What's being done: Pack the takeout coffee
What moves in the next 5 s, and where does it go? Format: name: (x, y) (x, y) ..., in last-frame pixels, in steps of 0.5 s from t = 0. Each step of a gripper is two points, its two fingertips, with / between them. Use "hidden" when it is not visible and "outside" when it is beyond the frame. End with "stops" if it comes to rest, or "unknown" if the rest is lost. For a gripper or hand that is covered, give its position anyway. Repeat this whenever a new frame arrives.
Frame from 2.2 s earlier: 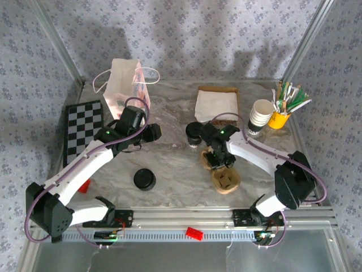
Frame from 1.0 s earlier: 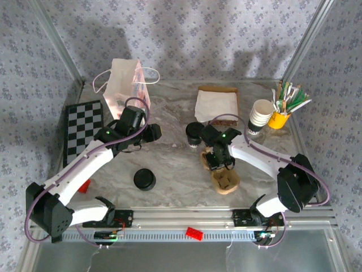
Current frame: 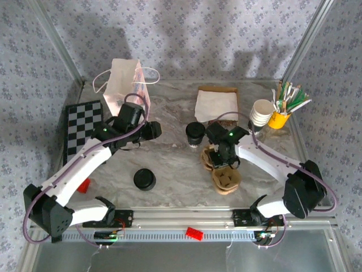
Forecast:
paper bag with handles: (128, 97) (128, 97) (128, 97) (128, 97) (135, 101) (145, 107) (153, 118) (159, 125) (163, 129) stops
brown pulp cup carrier: (221, 167) (224, 157) (225, 150) (223, 147) (224, 146) (226, 145) (230, 145) (232, 141) (233, 134) (221, 121) (202, 107)
robot's left gripper: (149, 131)/(158, 129) (122, 111)/(134, 109) (98, 92)/(110, 89) (103, 82)/(112, 80) (112, 85)/(112, 85) (128, 94)/(128, 94) (137, 108)/(137, 108) (143, 115)/(143, 115) (148, 122)/(151, 120) stops
robot's right gripper: (217, 165)/(223, 164) (222, 157)/(227, 156) (221, 149)/(226, 149) (219, 145)/(225, 146) (219, 145)/(225, 145) (223, 144)/(229, 144) (227, 143)/(233, 144) (229, 141)/(235, 142) (230, 134)/(236, 135) (220, 118)/(226, 119) (198, 106)/(203, 106)

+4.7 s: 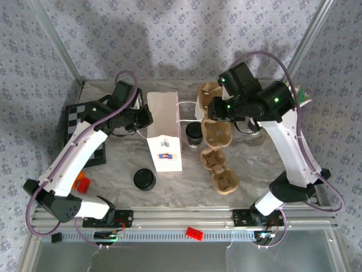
brown pulp cup carrier: (214, 114) (194, 105) (177, 102) (171, 103) (169, 105) (169, 114) stops
robot's right gripper: (211, 113)/(217, 113) (191, 103)/(196, 104) (172, 98)/(176, 99) (169, 102)/(172, 103) (166, 104)/(169, 104) (165, 106)/(168, 107) (166, 110)/(176, 109) (164, 115)/(175, 112) (164, 115)/(175, 111) (163, 118)/(173, 113) (164, 116)/(170, 113)

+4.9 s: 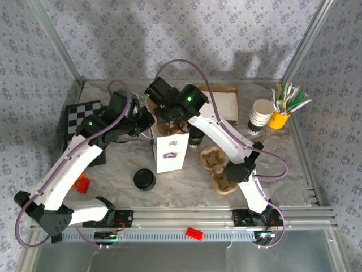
brown pulp cup carrier: (167, 114) (166, 114) (166, 113) (165, 113) (165, 113) (165, 113) (165, 112) (165, 115) (165, 118) (167, 121) (167, 124)
robot's left gripper: (151, 120)/(151, 120) (148, 120)/(148, 120) stops
robot's right gripper: (164, 116)/(171, 113) (159, 112)/(166, 111) (158, 109)/(165, 108) (160, 112)/(170, 110) (157, 115)/(168, 112) (160, 115)/(167, 113) (161, 109)/(168, 107) (158, 113)/(165, 111) (161, 117)/(169, 116) (163, 122)/(170, 120) (164, 125)/(172, 123)

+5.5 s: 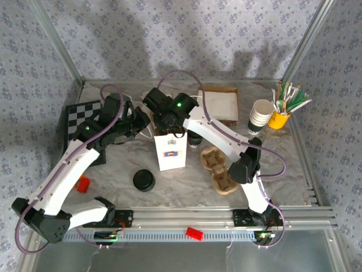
paper bag with handles: (166, 129) (166, 129) (166, 129) (167, 130) (167, 130) (166, 130) (165, 129) (164, 127) (163, 128) (161, 126) (157, 124)
brown pulp cup carrier: (168, 126) (168, 129) (168, 133) (169, 135) (169, 135) (168, 135) (168, 135) (166, 134) (166, 134) (165, 133) (161, 132)
robot's left gripper: (147, 120)/(147, 120) (147, 120)/(147, 120) (151, 121)/(151, 121) (149, 121)/(150, 121) (148, 121)/(148, 121) (148, 122)/(148, 122) (145, 120)/(145, 120) (145, 118)/(145, 118) (141, 121)/(144, 119) (141, 118)/(141, 118) (134, 113)/(134, 113)
robot's right gripper: (163, 124)/(170, 123) (163, 127)/(170, 125) (163, 130)/(170, 128) (163, 132)/(172, 130) (160, 131)/(171, 129) (158, 131)/(171, 127) (158, 132)/(172, 128) (158, 131)/(173, 127) (157, 131)/(172, 127) (160, 118)/(176, 113) (193, 117)/(212, 115)

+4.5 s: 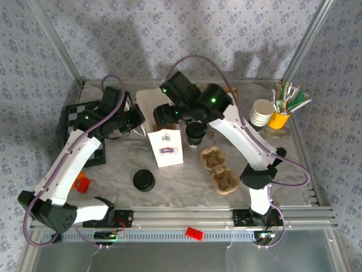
paper bag with handles: (161, 126) (157, 124) (153, 122) (149, 121) stops
brown pulp cup carrier: (165, 133) (161, 132) (157, 132) (154, 131) stops
robot's left gripper: (141, 118)/(141, 118) (134, 113)/(134, 113) (133, 111)/(133, 111) (131, 113)/(131, 113) (130, 115)/(130, 114) stops
robot's right gripper: (160, 117)/(177, 112) (194, 117)/(212, 115) (197, 128)/(215, 126) (188, 130)/(209, 131) (188, 128)/(208, 133) (187, 128)/(204, 133) (188, 130)/(203, 132) (192, 133)/(207, 130) (188, 133)/(206, 128) (189, 133)/(208, 130) (189, 134)/(207, 132)

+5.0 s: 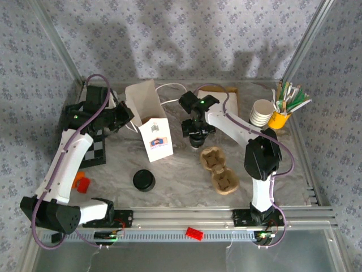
paper bag with handles: (150, 120) (150, 120) (150, 120) (150, 120) (150, 120) (150, 120) (150, 120) (151, 120) (156, 121) (159, 122) (163, 123)
brown pulp cup carrier: (154, 131) (154, 131) (154, 131) (154, 131) (154, 131) (154, 131) (154, 131) (154, 131) (158, 131) (161, 132) (164, 133)
black lidded coffee cup: (197, 137) (198, 137) (198, 137) (198, 137) (198, 137) (198, 136) (199, 136) (202, 134) (203, 130) (196, 122) (188, 115)
robot's left gripper: (131, 116)/(131, 116) (131, 116)/(131, 116) (131, 116)/(131, 116) (131, 116)/(131, 116) (131, 116)/(131, 116) (131, 116)/(131, 116) (131, 116)/(131, 116) (132, 116)/(132, 116) (138, 116)/(138, 116) (143, 117)/(143, 117) (146, 117)/(146, 117)
robot's right gripper: (189, 134)/(207, 132) (190, 133)/(207, 131) (190, 134)/(207, 130) (191, 134)/(208, 131) (191, 135)/(207, 131) (192, 134)/(206, 131) (193, 133)/(206, 130) (197, 131)/(211, 128) (198, 128)/(214, 126) (194, 116)/(210, 113) (191, 111)/(207, 109)

